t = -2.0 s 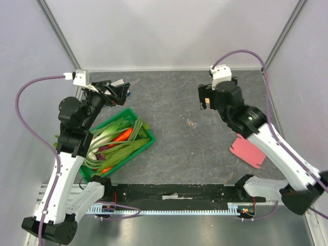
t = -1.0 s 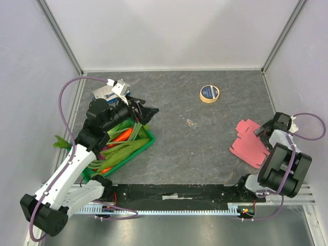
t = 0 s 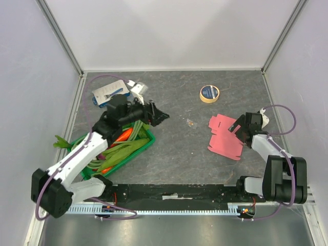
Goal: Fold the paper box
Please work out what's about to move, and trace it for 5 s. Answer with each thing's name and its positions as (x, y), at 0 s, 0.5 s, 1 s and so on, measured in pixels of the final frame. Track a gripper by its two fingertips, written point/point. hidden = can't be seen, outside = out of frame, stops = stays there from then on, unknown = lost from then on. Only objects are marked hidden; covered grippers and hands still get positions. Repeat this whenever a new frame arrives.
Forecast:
pink paper box: (227, 137) (220, 131) (224, 131) (227, 132) (220, 128) (198, 118) (187, 116) (184, 120) (182, 123) (177, 139) (178, 144)
robot's left gripper: (160, 110)/(169, 116) (188, 142)/(196, 144) (197, 131)/(205, 130) (202, 133)/(207, 129) (209, 130)/(209, 130) (189, 115)/(189, 115) (161, 117)/(161, 117) (158, 124)/(158, 124) (141, 118)/(150, 120) (166, 111)/(172, 117) (178, 120)/(178, 120)
robot's right gripper: (231, 131)/(243, 141) (222, 132)/(233, 143) (225, 133)/(237, 142) (229, 123)/(242, 131) (227, 119)/(241, 126) (219, 110)/(233, 111) (204, 105)/(210, 102) (197, 109)/(197, 107) (194, 108)/(194, 108) (182, 122)/(182, 122) (182, 124)/(182, 123)

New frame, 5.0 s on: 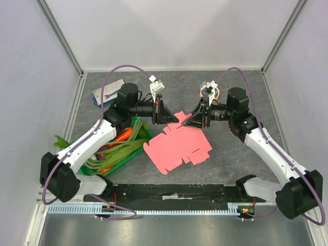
robot's left gripper: (178, 120)/(178, 120) (170, 116)/(170, 116) (169, 94)/(169, 96) (177, 106)/(177, 106) (179, 114)/(179, 114) (182, 117)/(182, 119) (177, 114)/(177, 117) (179, 117)/(179, 121) (171, 107)/(171, 109) (176, 114)/(176, 115) (179, 116)/(179, 117)

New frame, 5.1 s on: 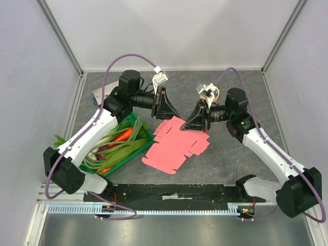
pink paper box: (176, 145) (176, 145) (176, 145) (176, 145) (177, 145) (176, 141) (177, 138) (178, 139) (182, 141) (190, 140) (194, 143)
robot's left gripper: (180, 117)/(180, 119) (177, 117)/(178, 120) (178, 117)/(178, 122) (182, 121)/(182, 124) (182, 121)/(182, 121) (154, 108)/(155, 112) (156, 120)/(156, 121) (163, 127)/(163, 129) (165, 128)/(166, 132) (161, 127)/(165, 129) (166, 126)/(172, 129)
robot's right gripper: (181, 127)/(181, 127) (181, 126)/(181, 126) (181, 127)/(181, 127) (180, 126)/(180, 126) (180, 127)/(180, 127) (181, 123)/(181, 123) (182, 119)/(182, 119) (182, 117)/(182, 117) (183, 118)/(183, 118) (186, 118)/(186, 118) (191, 127)/(191, 127)

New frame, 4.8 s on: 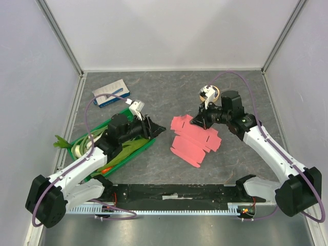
pink paper box: (195, 139) (194, 147) (191, 147) (189, 148) (188, 147) (188, 145) (188, 145) (188, 145) (188, 143) (188, 143) (186, 148)
robot's left gripper: (160, 126)/(165, 128) (169, 126)/(174, 129) (172, 129)/(174, 130) (173, 131)/(173, 131) (168, 124)/(172, 126) (168, 136)/(173, 138) (169, 134)/(172, 135) (173, 133)/(174, 134) (173, 133)/(175, 135) (176, 135)/(176, 135) (176, 137)/(176, 137)
robot's right gripper: (190, 122)/(190, 122) (189, 129)/(189, 129) (187, 130)/(187, 130) (189, 133)/(189, 133) (192, 133)/(192, 133) (192, 128)/(192, 128) (192, 129)/(192, 129) (192, 129)/(192, 129) (191, 127)/(191, 127) (192, 126)/(192, 126) (184, 132)/(184, 132)

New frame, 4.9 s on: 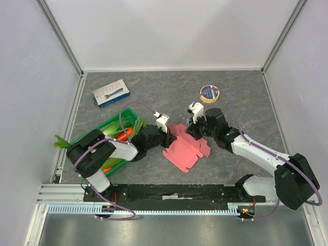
pink paper box: (186, 147) (185, 152) (185, 153) (185, 153) (186, 149) (186, 146) (185, 145) (186, 144) (187, 144) (187, 144) (190, 144)
robot's left gripper: (176, 137)/(176, 137) (172, 140)/(175, 141) (172, 130)/(176, 133) (173, 133)/(177, 136) (175, 133)/(175, 133) (174, 130)/(174, 130) (172, 128)/(172, 128) (173, 128)/(173, 128) (173, 129)/(173, 129) (174, 130)/(174, 130) (173, 131)/(180, 135)
robot's right gripper: (185, 131)/(185, 131) (184, 138)/(184, 138) (185, 138)/(185, 138) (185, 138)/(185, 138) (185, 138)/(191, 132) (190, 121)/(202, 125) (185, 128)/(188, 135) (188, 121)/(190, 129) (189, 124)/(189, 127) (189, 127)/(189, 128) (191, 130)/(191, 130)

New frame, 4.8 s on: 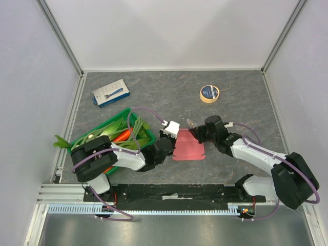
robot's left gripper: (174, 130)/(176, 131) (169, 132)/(175, 136) (165, 133)/(172, 136) (173, 135)/(175, 135) (178, 137)/(178, 137) (176, 133)/(176, 133) (175, 134)/(175, 134) (180, 133)/(180, 133) (178, 137)/(178, 137) (176, 139)/(180, 141) (164, 131)/(167, 132)

